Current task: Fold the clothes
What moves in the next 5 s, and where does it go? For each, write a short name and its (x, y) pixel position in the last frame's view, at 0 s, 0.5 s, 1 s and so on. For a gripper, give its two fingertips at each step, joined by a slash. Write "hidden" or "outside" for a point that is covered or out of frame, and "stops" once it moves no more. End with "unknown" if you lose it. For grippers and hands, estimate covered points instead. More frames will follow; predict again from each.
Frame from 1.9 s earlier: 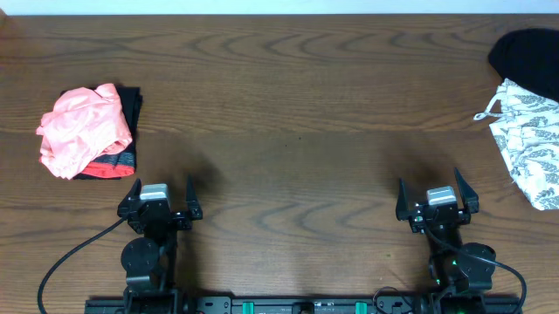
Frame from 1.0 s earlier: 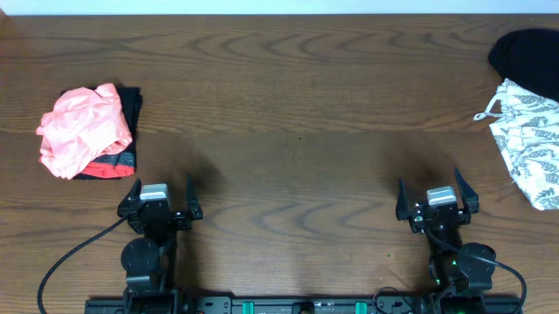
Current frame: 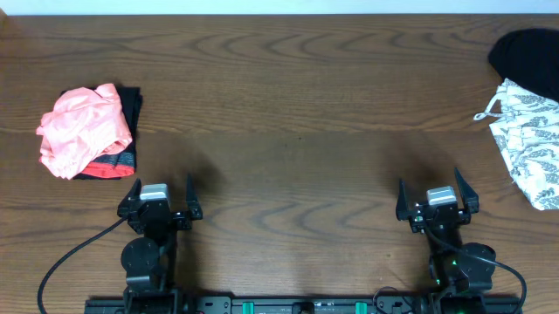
black t-shirt: (533, 61) (533, 61) (533, 61) (533, 61) (533, 61) (533, 61) (533, 60) (539, 49) (504, 39) (463, 54) (389, 78)
robot's left gripper: (136, 181)/(185, 180) (137, 184)/(184, 180) (132, 177)/(180, 169) (156, 161)/(202, 157) (163, 165)/(207, 160) stops
robot's right gripper: (402, 181)/(452, 169) (414, 174)/(465, 170) (423, 136)/(476, 131) (443, 100)/(497, 98) outside outside (551, 91)/outside outside outside outside outside

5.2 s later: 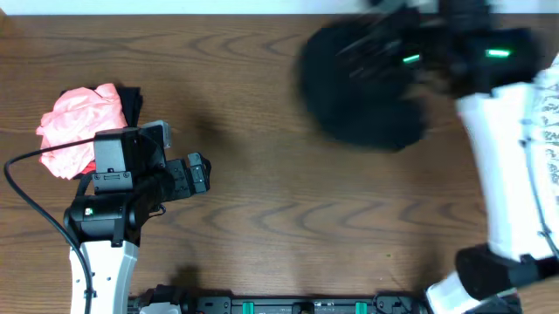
black t-shirt: (360, 87) (329, 109) (299, 131) (299, 131) (299, 131) (299, 131) (306, 126) (314, 121) (321, 119) (321, 136) (320, 152)
robot's left gripper: (164, 169)/(208, 165) (164, 168)/(207, 164) (197, 116)/(239, 121) (246, 119)/(281, 124) (244, 122)/(279, 126) (256, 124)/(264, 125) (248, 106)/(249, 106) (218, 94)/(219, 94) (216, 83)/(217, 83) (232, 65)/(233, 65) (203, 119)/(244, 117)
robot's right gripper: (342, 54)/(371, 30) (361, 75)/(406, 51) (366, 116)/(404, 105) (359, 121)/(392, 114) (362, 122)/(390, 121) (369, 129)/(380, 130) (410, 103)/(410, 103) (488, 69)/(488, 69) (488, 70)/(488, 70) (502, 35)/(502, 35) (476, 116)/(501, 125)

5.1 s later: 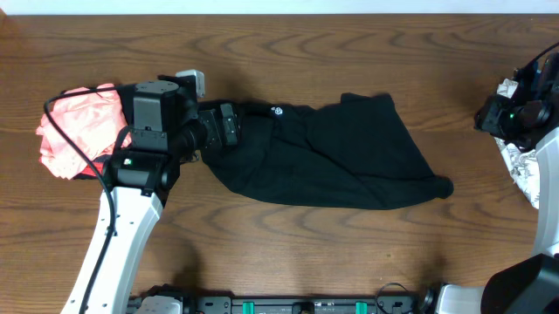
black t-shirt: (320, 155) (320, 155) (320, 155) (319, 156) (316, 159) (310, 166) stops
robot's left gripper: (201, 113)/(243, 112) (226, 111)/(264, 112) (246, 130)/(282, 131) (256, 131)/(257, 131) (221, 163)/(222, 163) (210, 177)/(222, 177) (205, 157)/(229, 157) (204, 174)/(228, 175) (211, 178)/(236, 179) (210, 186)/(236, 189) (211, 200)/(237, 202)
robot's right gripper: (477, 114)/(501, 124) (451, 132)/(468, 138) (426, 147)/(442, 151) (426, 147)/(441, 151) (422, 165)/(441, 172) (430, 165)/(453, 173) (426, 171)/(448, 179) stops

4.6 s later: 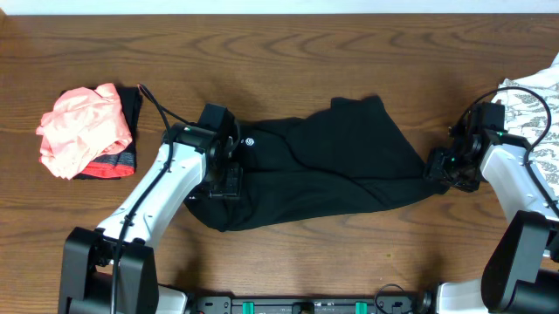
black t-shirt: (309, 168) (309, 169) (309, 169) (310, 169) (311, 167) (311, 167) (311, 166) (311, 166) (311, 161) (303, 119) (305, 115)
robot's left gripper: (211, 191)/(237, 193) (210, 202)/(237, 204) (216, 219)/(233, 220) (221, 208)/(222, 208) (215, 181)/(216, 181) (215, 181)/(216, 181) (215, 179)/(216, 179) (215, 179)/(216, 179) (219, 165)/(220, 165) (177, 117)/(179, 116) (136, 103)/(137, 103)
robot's right gripper: (425, 171)/(448, 179) (425, 172)/(448, 180) (425, 173)/(448, 181) (426, 171)/(448, 179) (426, 159)/(448, 167) (417, 163)/(438, 168) (422, 172)/(449, 175) (429, 173)/(437, 175) (433, 167)/(433, 167) (492, 81)/(492, 81) (508, 77)/(508, 77)

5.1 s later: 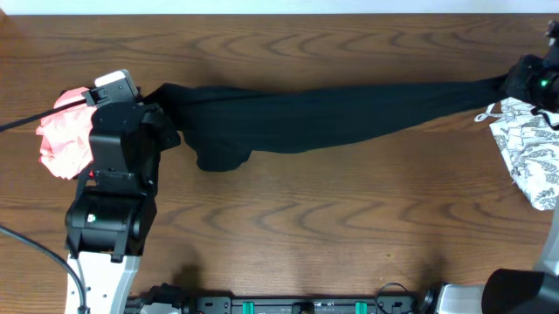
black t-shirt: (306, 116) (319, 110) (336, 126) (345, 139) (354, 153) (358, 158) stops
robot's left gripper: (140, 100)/(141, 100) (125, 93)/(126, 93) (157, 74)/(158, 73) (187, 25)/(188, 25) (195, 149)/(216, 142) (200, 155)/(226, 147) (248, 163)/(274, 165) (269, 186)/(294, 191) (278, 182)/(302, 188) (274, 187)/(297, 194) (284, 189)/(304, 194)
robot's right gripper: (513, 73)/(513, 73) (546, 47)/(546, 47) (528, 50)/(528, 50) outside (507, 116)/(507, 116) (509, 128)/(510, 128) stops

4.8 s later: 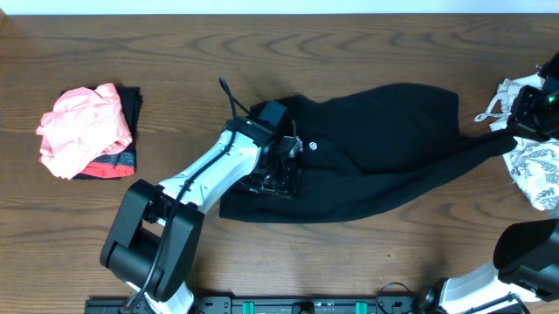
robot's left gripper: (279, 191)/(300, 196) (294, 191)/(296, 192) (295, 191)/(296, 191) (249, 110)/(250, 110) (225, 106)/(227, 106) (273, 142)/(288, 144) (282, 149)/(295, 151) (273, 144)/(287, 146) (282, 154)/(295, 156) (292, 164)/(304, 166) (286, 165)/(293, 166)
robot's right gripper: (509, 129)/(509, 129) (509, 129)/(509, 129) (509, 129)/(509, 129) (509, 120)/(509, 120) (512, 105)/(512, 105) stops

